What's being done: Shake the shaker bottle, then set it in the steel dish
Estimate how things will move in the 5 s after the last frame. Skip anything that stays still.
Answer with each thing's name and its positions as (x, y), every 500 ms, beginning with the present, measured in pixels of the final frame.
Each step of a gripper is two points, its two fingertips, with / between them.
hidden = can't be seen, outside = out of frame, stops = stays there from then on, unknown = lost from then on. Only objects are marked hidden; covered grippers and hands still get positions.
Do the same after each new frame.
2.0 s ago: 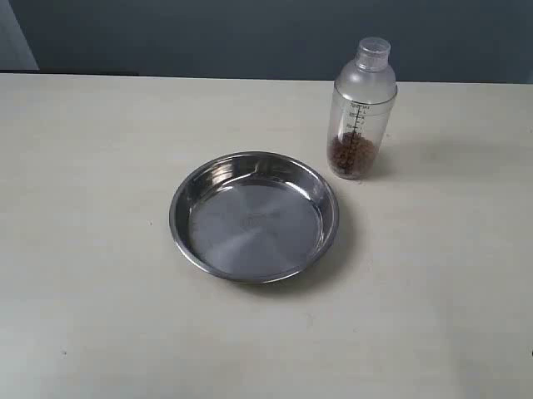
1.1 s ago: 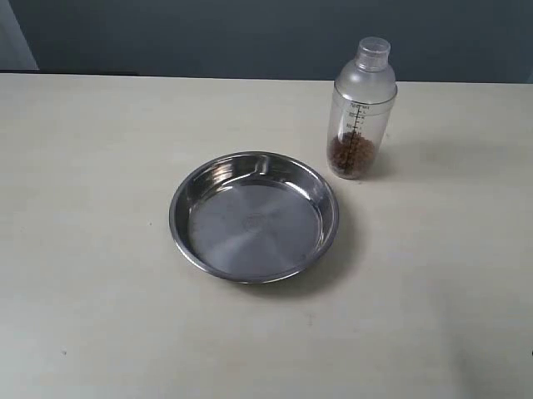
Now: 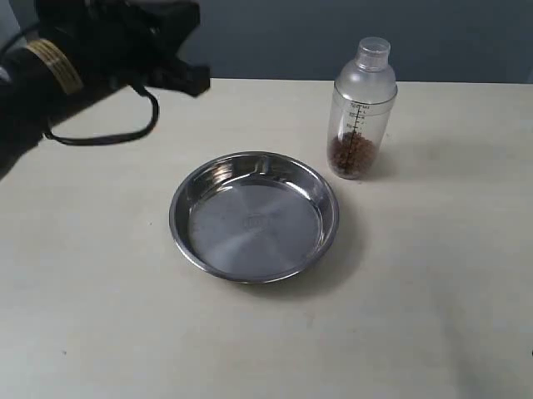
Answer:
clear plastic shaker bottle: (361, 111) (361, 111) (361, 111) (361, 111) (361, 111) (361, 111) (361, 111) (362, 110) (363, 109) (363, 102) (361, 92)
robot's left gripper: (205, 7)/(206, 7) (255, 105)/(270, 112) (281, 96)/(329, 131) (306, 103)/(349, 139) (318, 106)/(363, 136) (326, 108)/(374, 136) (334, 91)/(384, 119) (351, 99)/(400, 127) (350, 94)/(402, 118) (350, 99)/(401, 121) (364, 104)/(410, 127)

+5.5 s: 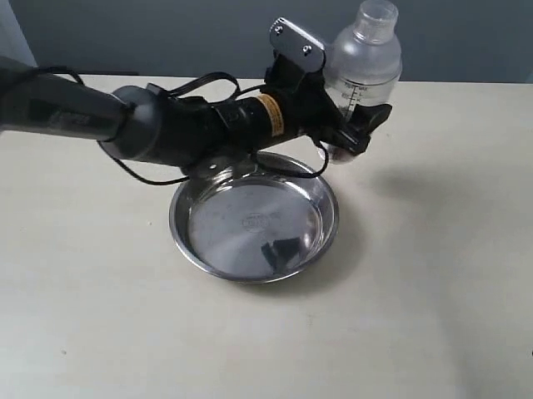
clear plastic shaker bottle: (359, 81) (264, 67) (234, 55) (226, 108) (228, 65) (227, 45) (232, 137) (235, 115) (242, 66) (248, 55) (243, 110)
robot's left gripper: (346, 72)/(399, 104) (245, 37)/(306, 70) (220, 33)/(283, 60) (215, 84)/(274, 117) (216, 1)/(289, 45) outside/(289, 3) outside/(294, 26) (241, 36)/(312, 81) (225, 20)/(302, 54) (228, 82)/(296, 118) (256, 125)/(317, 170)

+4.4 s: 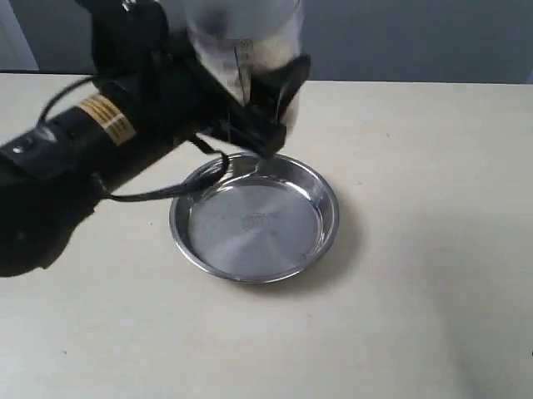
clear plastic shaker bottle: (250, 43) (241, 111) (249, 101) (225, 101) (233, 114) (247, 115) (240, 121) (244, 120) (274, 128) (253, 120) (265, 122)
robot's left gripper: (227, 29)/(304, 64) (244, 130)/(306, 168) (254, 103)/(318, 146) (208, 96)/(273, 121) (208, 101)/(272, 122) (210, 101)/(274, 112) (229, 116)/(292, 137) (216, 112)/(281, 128) (235, 113)/(299, 136) (217, 109)/(282, 121) (229, 105)/(293, 132)

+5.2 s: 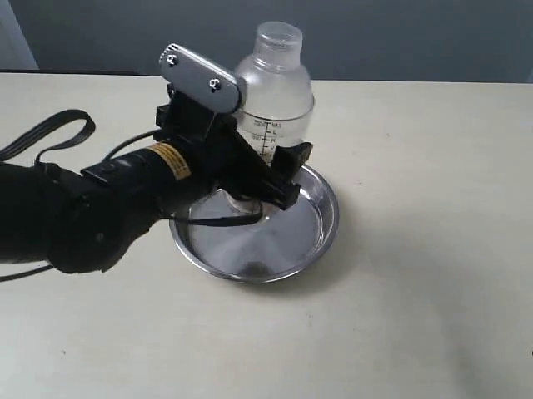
clear plastic shaker bottle: (269, 123) (247, 92) (237, 82) (248, 89) (251, 70) (245, 44) (245, 18) (255, 13) (272, 24) (247, 123) (262, 21)
robot's left gripper: (239, 107)/(302, 136) (201, 65)/(274, 86) (249, 89)/(319, 125) (257, 59)/(333, 98) (255, 70)/(331, 105) (232, 118)/(300, 150) (220, 104)/(290, 136) (211, 139)/(276, 164) (222, 111)/(290, 140) (222, 108)/(291, 138) outside/(313, 10)

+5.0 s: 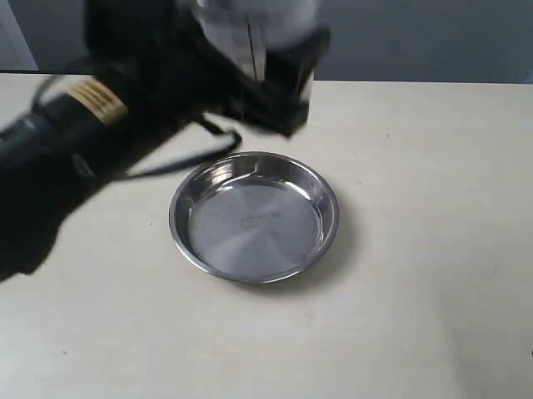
clear plastic shaker bottle: (262, 21) (254, 57) (247, 81) (239, 106) (246, 148) (229, 136) (253, 31) (247, 119) (251, 139) (253, 157) (257, 163)
robot's left gripper: outside/(313, 10) (219, 15)/(305, 47) (219, 102)/(289, 136) (209, 86)/(284, 113) (222, 132)/(291, 160) (207, 115)/(276, 139) (227, 68)/(301, 99) (225, 100)/(294, 128) (231, 123)/(295, 147) (234, 143)/(295, 167) (222, 148)/(282, 163)

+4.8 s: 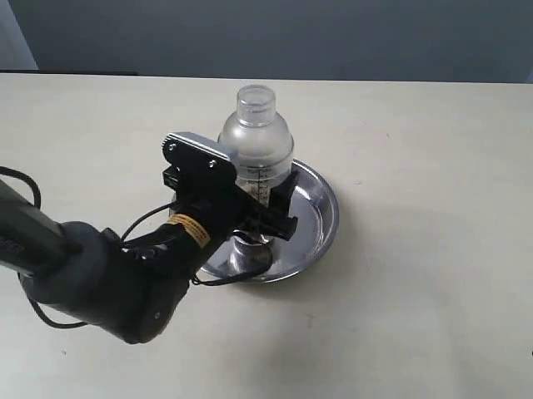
clear plastic shaker bottle: (256, 165) (258, 160) (259, 170) (265, 173) stops
robot's left gripper: (234, 151)/(294, 172) (241, 145)/(298, 164) (241, 154)/(299, 177) (247, 142)/(306, 169) (249, 113)/(312, 143) (236, 42)/(310, 77) outside outside (55, 63)/(55, 63) outside outside

